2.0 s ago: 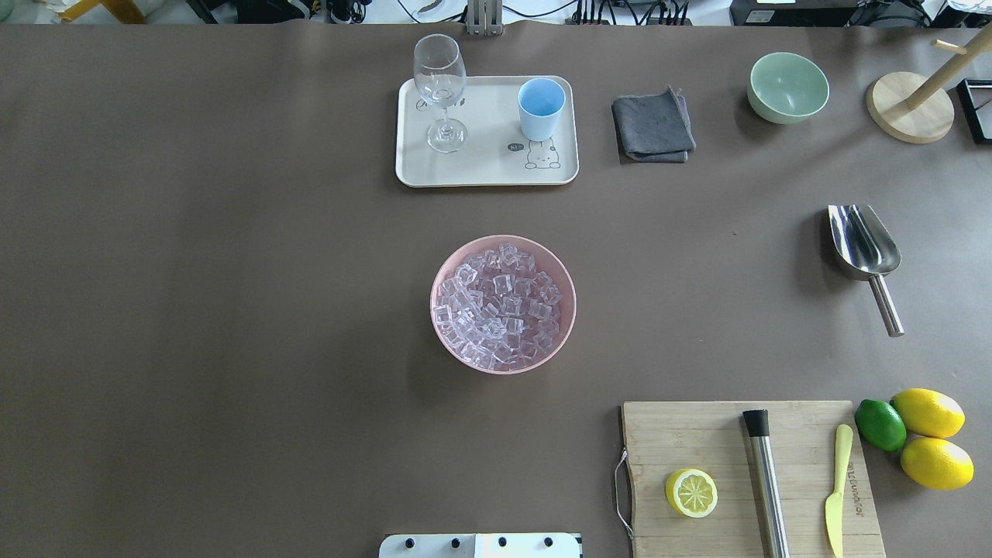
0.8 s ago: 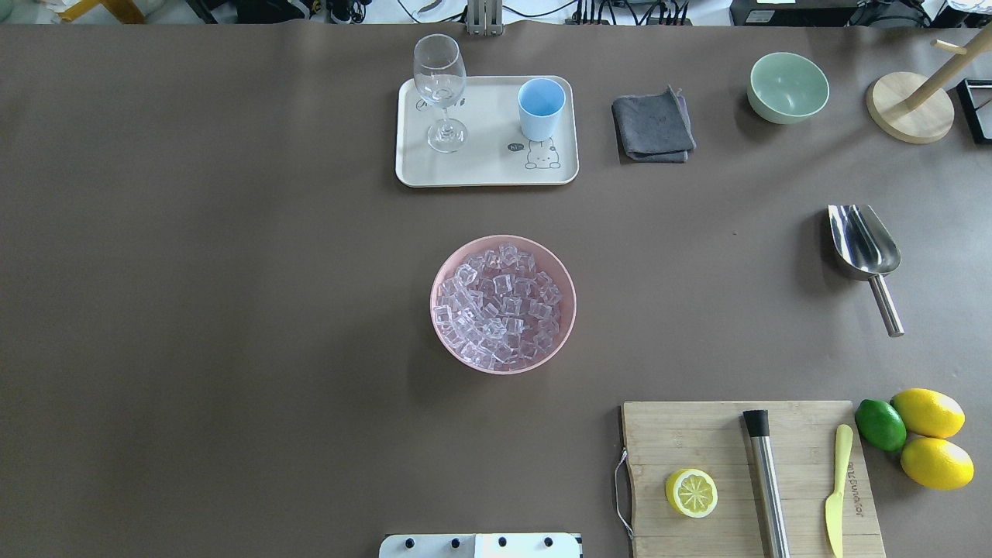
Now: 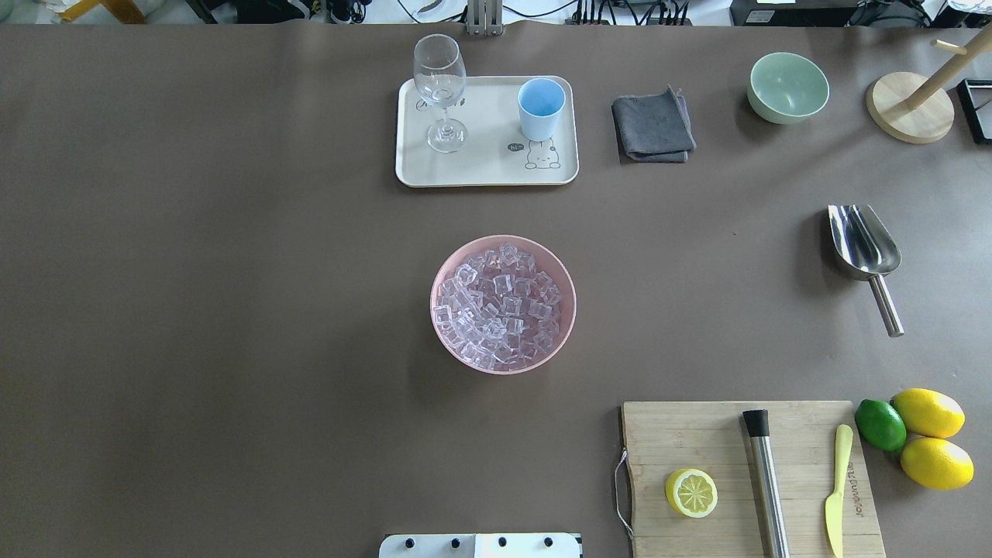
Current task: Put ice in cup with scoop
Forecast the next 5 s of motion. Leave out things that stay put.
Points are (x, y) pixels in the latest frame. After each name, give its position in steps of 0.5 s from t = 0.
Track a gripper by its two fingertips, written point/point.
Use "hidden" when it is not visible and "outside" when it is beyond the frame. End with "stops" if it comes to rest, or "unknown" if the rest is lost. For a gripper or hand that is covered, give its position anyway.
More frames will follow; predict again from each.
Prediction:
metal scoop: (865, 254) (865, 254) (865, 254) (865, 254) (865, 254) (866, 254) (862, 231) (822, 182) (771, 166) (724, 209) (679, 235)
robot's left gripper: outside outside outside (2, 149)/(48, 175) (175, 202)/(203, 240) (289, 262)/(311, 307) (330, 283)/(353, 329) (349, 286)/(370, 336) (376, 313)/(392, 367) (386, 314)/(402, 367) (407, 300)/(426, 353)
robot's right gripper: outside (929, 266)/(985, 272) (876, 291)/(931, 292) (857, 311)/(912, 309) (856, 321)/(901, 318) (871, 326)/(885, 326) (869, 312)/(882, 312) (860, 274)/(873, 268) (857, 214)/(862, 200) (832, 218)/(830, 202) (789, 232)/(785, 215)

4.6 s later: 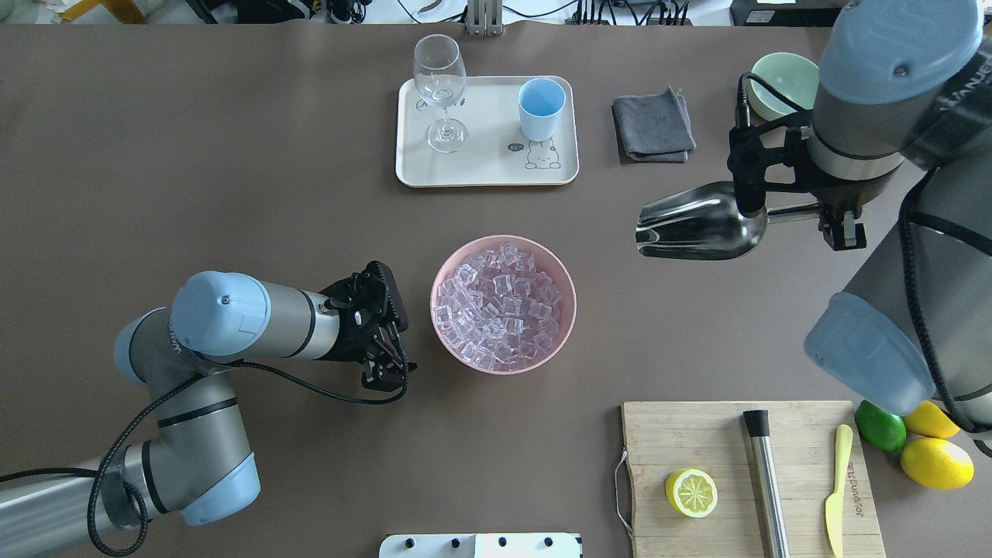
metal scoop: (713, 222) (669, 239) (624, 257) hidden (590, 265) (563, 282) (540, 302) (524, 303) (508, 304) (502, 305) (500, 305)
clear ice cube: (467, 274) (467, 274) (467, 274) (467, 274) hidden hidden hidden hidden (448, 257) stops
clear ice cube: (454, 290) (454, 290) (454, 290) (454, 290) hidden hidden hidden hidden (434, 263) stops
clear ice cube: (443, 313) (443, 313) (443, 313) (443, 313) hidden hidden hidden hidden (360, 299) stops
robot's left gripper: (389, 310)/(406, 364) (410, 302)/(429, 355) (416, 305)/(436, 359) (421, 312)/(440, 366) stops
robot's right gripper: (825, 224)/(822, 208) (770, 242)/(765, 226) (724, 256)/(719, 241) (693, 237)/(689, 223) (672, 240)/(668, 226) (638, 265)/(636, 251) (624, 287)/(623, 273) (622, 293)/(621, 279) (611, 297)/(611, 282) (618, 303)/(619, 288) (598, 320)/(601, 306)

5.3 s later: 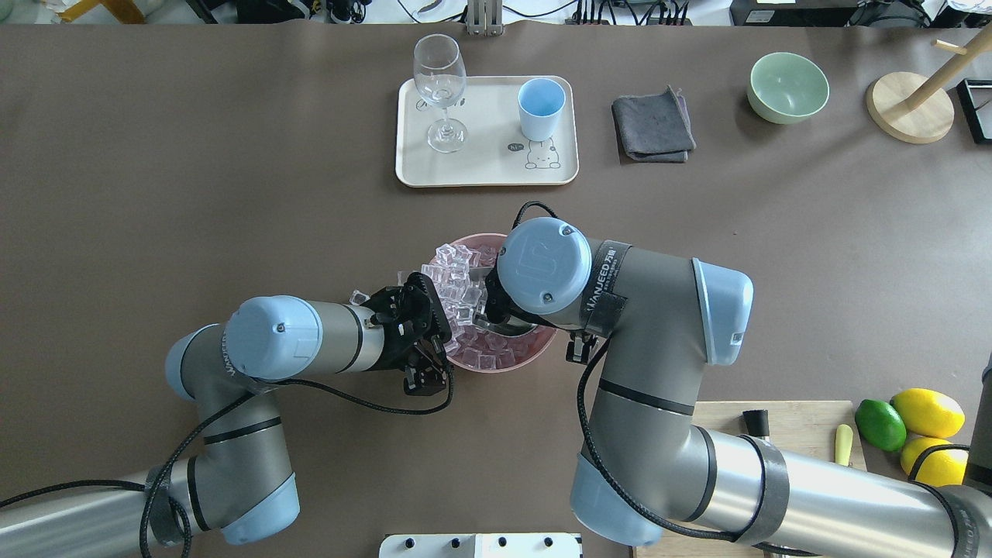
metal scoop: (499, 305) (499, 302) (512, 301) (527, 264) (579, 220) (590, 190) (608, 170) (625, 150) (608, 130) (596, 121) (593, 121)
clear ice cube: (443, 253) (424, 232) stops
clear ice cube: (428, 270) (382, 264) (338, 252) (333, 251) (333, 251) hidden hidden (333, 251) stops
robot's left gripper: (424, 312)/(443, 366) (422, 312)/(441, 366) (423, 312)/(442, 366) (421, 310)/(440, 363) (409, 298)/(429, 351) (378, 265)/(400, 316) (340, 237)/(364, 284) (307, 220)/(335, 262) (304, 217)/(334, 259) (308, 212)/(338, 254) (285, 196)/(319, 235)
robot's right gripper: (592, 326)/(594, 312) (595, 328)/(598, 313) (614, 332)/(617, 317) (615, 307)/(620, 292) (647, 277)/(654, 263) (650, 253)/(657, 240) (673, 248)/(681, 237) (675, 231)/(685, 222) (654, 208)/(667, 201) (622, 183)/(635, 177) (611, 168)/(624, 162)

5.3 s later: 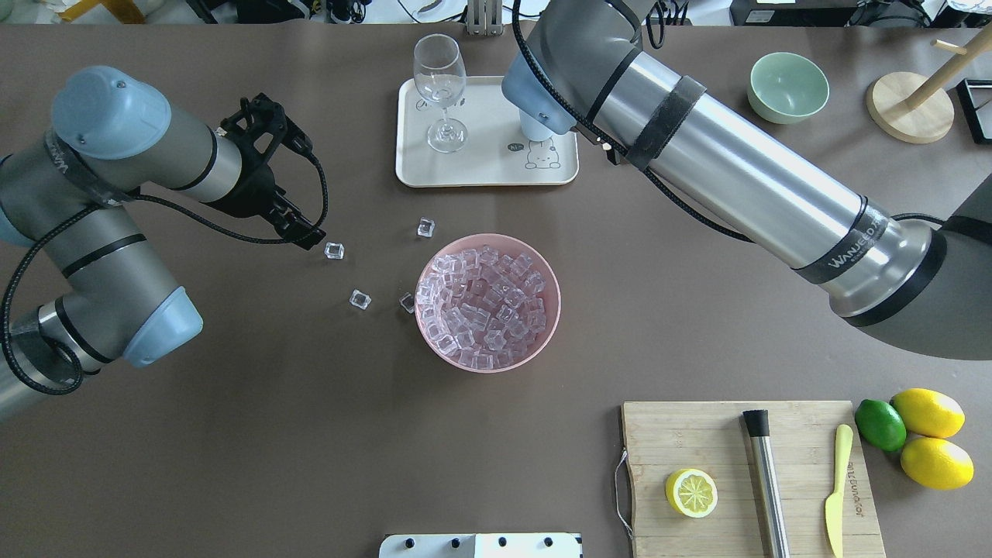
metal scoop: (591, 121) (586, 118) (586, 115) (616, 96) (650, 75) (704, 54) (752, 53) (795, 63) (844, 76) (921, 120) (972, 152)
robot's left gripper: (281, 196)/(316, 234) (282, 194)/(318, 233) (284, 207)/(315, 249) (245, 218)/(263, 270) (199, 223)/(192, 283) (193, 245)/(158, 299) (193, 239)/(150, 290) (188, 241)/(155, 283) (180, 230)/(147, 275) (139, 193)/(116, 253) (24, 168)/(38, 229)
robot's right gripper: (611, 161)/(624, 155) (617, 161)/(630, 154) (627, 151)/(640, 144) (633, 142)/(646, 135) (661, 113)/(675, 106) (747, 123)/(761, 120) (782, 126)/(796, 123) (822, 148)/(836, 145) (870, 169)/(885, 166) (950, 214)/(965, 210) outside

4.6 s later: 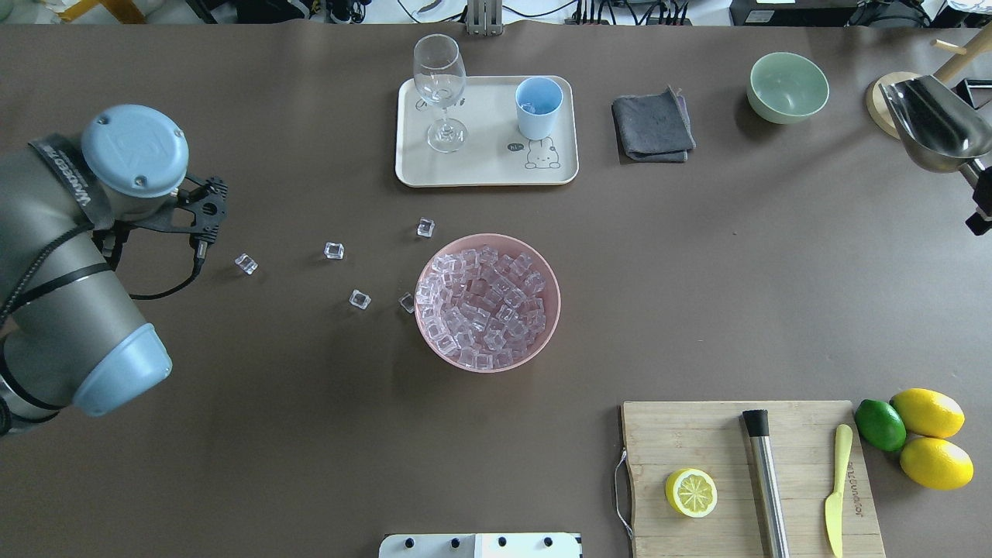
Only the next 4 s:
metal scoop: (941, 132) (982, 158) (973, 185) (962, 213) (959, 245) stops
robot's left gripper: (118, 183)/(101, 244) outside/(10, 223) outside outside outside outside outside outside outside
robot's right gripper: (969, 227)/(984, 224) outside outside (977, 291)/(990, 290) (977, 317)/(990, 317) (970, 317)/(984, 316) (946, 299)/(990, 294) (990, 228)/outside outside

